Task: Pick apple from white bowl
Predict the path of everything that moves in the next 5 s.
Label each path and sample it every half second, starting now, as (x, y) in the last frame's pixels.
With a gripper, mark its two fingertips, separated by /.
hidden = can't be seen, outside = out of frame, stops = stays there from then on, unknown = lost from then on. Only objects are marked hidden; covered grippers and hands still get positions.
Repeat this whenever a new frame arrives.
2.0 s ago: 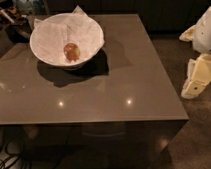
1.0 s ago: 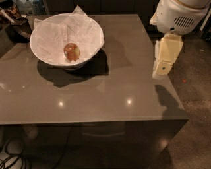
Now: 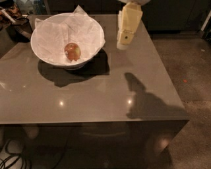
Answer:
robot gripper with yellow fingers: (122, 48)/(123, 32) (113, 41)/(115, 26) (105, 34)/(106, 20) (99, 29)/(101, 16) (84, 31)/(86, 18) (82, 31)/(84, 18) (75, 36)/(77, 22) (72, 39)/(74, 26) (69, 42)/(72, 30) (68, 46)/(71, 34) (70, 52)/(72, 39)

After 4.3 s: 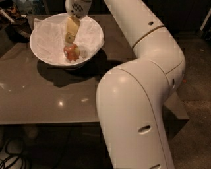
robot gripper with yellow fingers: (68, 45)/(70, 32) (69, 50)/(71, 37) (69, 54)/(71, 41) (68, 57)/(70, 44) (68, 59)/(70, 46) (67, 61)/(69, 48) (69, 63)/(71, 50) (69, 63)/(72, 52) (68, 63)/(71, 53) (68, 62)/(71, 52) (70, 60)/(73, 50)

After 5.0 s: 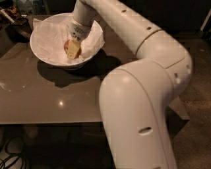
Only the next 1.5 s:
red apple: (73, 49) (71, 41) (69, 34) (68, 29)
robot gripper with yellow fingers: (70, 60)/(73, 50) (69, 54)/(72, 44) (68, 48)/(71, 37) (67, 45)/(70, 33)

